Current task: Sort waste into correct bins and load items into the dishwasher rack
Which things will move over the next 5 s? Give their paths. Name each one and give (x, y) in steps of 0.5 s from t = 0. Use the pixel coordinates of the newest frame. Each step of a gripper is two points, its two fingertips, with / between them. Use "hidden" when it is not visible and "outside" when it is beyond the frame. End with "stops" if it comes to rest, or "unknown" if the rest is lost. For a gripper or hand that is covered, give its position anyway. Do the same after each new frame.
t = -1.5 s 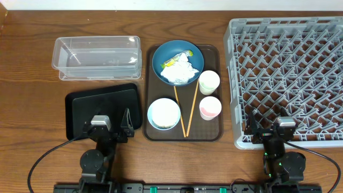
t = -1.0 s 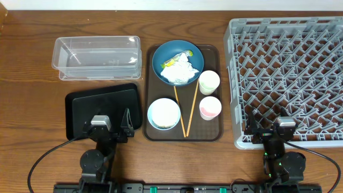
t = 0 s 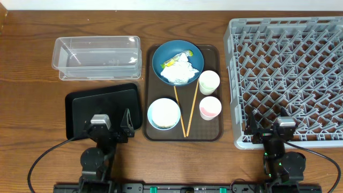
crumpled white napkin: (180, 70) (180, 70) (180, 70) (180, 70) (180, 70) (181, 69) (182, 69) (180, 69) (136, 45) hidden hidden
robot's left gripper: (102, 110)/(128, 110) (102, 101)/(128, 99) (108, 102)/(134, 98) (115, 89)/(140, 86) (147, 52)/(171, 56) (168, 66)/(185, 70) (177, 70)/(178, 70) (168, 55)/(169, 55) (120, 33)/(121, 33) (102, 35)/(114, 34) (150, 55)/(168, 62)
robot's right gripper: (250, 110)/(279, 109) (253, 107)/(282, 107) (250, 98)/(279, 100) (248, 93)/(276, 95) stops

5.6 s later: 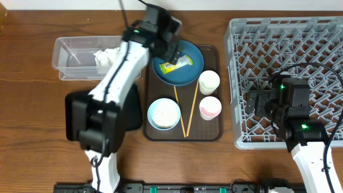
yellow-green snack wrapper: (176, 64) (177, 64) (178, 63) (178, 62) hidden hidden hidden (116, 61) stops
robot's left gripper: (162, 44)/(181, 55) (168, 59)/(184, 70) (169, 67)/(180, 75) (173, 69)/(174, 70) (142, 38)/(142, 39) (107, 50)/(109, 49) (105, 57)/(112, 47) (108, 58)/(122, 46) (137, 83)/(156, 80) (164, 101)/(183, 104) (177, 112)/(188, 114)

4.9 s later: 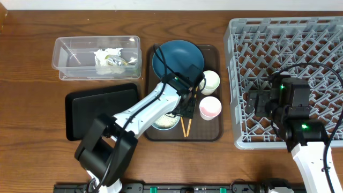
light blue bowl: (164, 114) (164, 114) (164, 114) (163, 112) (159, 108) (131, 96) (118, 102) (117, 96) (117, 97) (116, 95) (114, 92)
white rice: (165, 114) (165, 114) (165, 114) (163, 113) (159, 109) (131, 98) (115, 108) (111, 111) stops
robot's left gripper: (176, 111)/(189, 114) (178, 114)/(185, 116) (179, 115)/(182, 116) (179, 117)/(179, 117) (174, 110)/(175, 110) (145, 91)/(145, 91) (121, 94)/(121, 94) (111, 88)/(111, 87) (110, 85)/(110, 85) (109, 85)/(109, 85) (107, 84)/(107, 84)

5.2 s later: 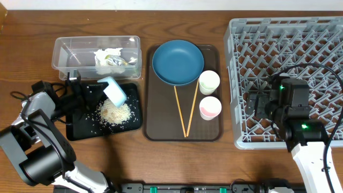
light blue bowl: (113, 91) (114, 91) (140, 96) (170, 112) stops
pink cup: (210, 108) (210, 108) (210, 108) (210, 108) (210, 108) (208, 109) (206, 111) (203, 104) (198, 84) (201, 80) (205, 83)
wooden chopstick: (180, 112) (180, 112) (180, 112) (190, 109) stops
robot's left gripper: (107, 84)/(107, 84) (109, 83)/(108, 83) (147, 93)/(147, 93) (174, 109)/(175, 110) (174, 93)/(183, 96) (194, 93)/(204, 98) (202, 111)/(204, 112) (186, 89)/(187, 90) (186, 71)/(186, 71) (195, 82)/(195, 82) (199, 85)/(199, 84)
robot's right gripper: (247, 97)/(275, 99) (247, 97)/(275, 99) (247, 97)/(275, 99) (247, 97)/(275, 99) (247, 97)/(275, 99) (247, 97)/(275, 99) (247, 97)/(275, 99) (247, 95)/(275, 97) (216, 106)/(232, 93) (206, 100)/(212, 79) (202, 96)/(205, 76)

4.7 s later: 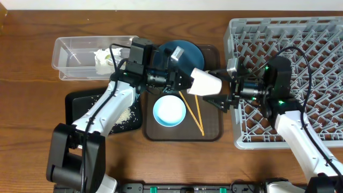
pink cup: (205, 83) (205, 83) (208, 86) (231, 81) (287, 65) (341, 105) (342, 106) (340, 109) stops
robot's left gripper: (198, 84)/(198, 84) (199, 85)/(199, 84) (197, 84)/(199, 83) (170, 94)/(176, 93) (145, 85)/(152, 84) (141, 85)/(149, 85) (140, 85)/(150, 85) (138, 86)/(151, 85) (138, 82)/(153, 81) (175, 64)/(189, 68) (195, 77)/(208, 81)
robot's right gripper: (203, 97)/(208, 74) (202, 95)/(205, 78) (202, 96)/(205, 83) (218, 93)/(228, 88) (283, 74)/(299, 77) (342, 94)/outside outside (340, 101)/outside outside (306, 59)/(328, 71) (292, 59)/(316, 68)

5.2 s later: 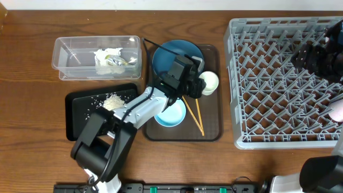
pale green cup: (208, 83) (206, 94) (192, 71) (190, 71) (195, 76) (196, 77) (197, 77) (200, 78) (237, 75) (303, 69) (334, 86)
robot's left gripper: (197, 83)/(205, 86) (197, 92)/(198, 93) (181, 71)/(182, 71) (181, 73)/(181, 73) (187, 79)/(187, 79) (189, 81)/(189, 81) (189, 81)/(189, 81) (185, 81)/(189, 79) (147, 90)/(158, 87) (132, 86)/(146, 83) (132, 86)/(145, 83)
robot's right gripper: (292, 59)/(316, 69) (292, 60)/(316, 70) (282, 65)/(308, 71) (230, 86)/(242, 81) (201, 96)/(203, 79) (196, 92)/(194, 72) (197, 88)/(196, 74) (197, 85)/(198, 73) (234, 78)/(245, 74) (307, 72)/(325, 78) (331, 86)/outside

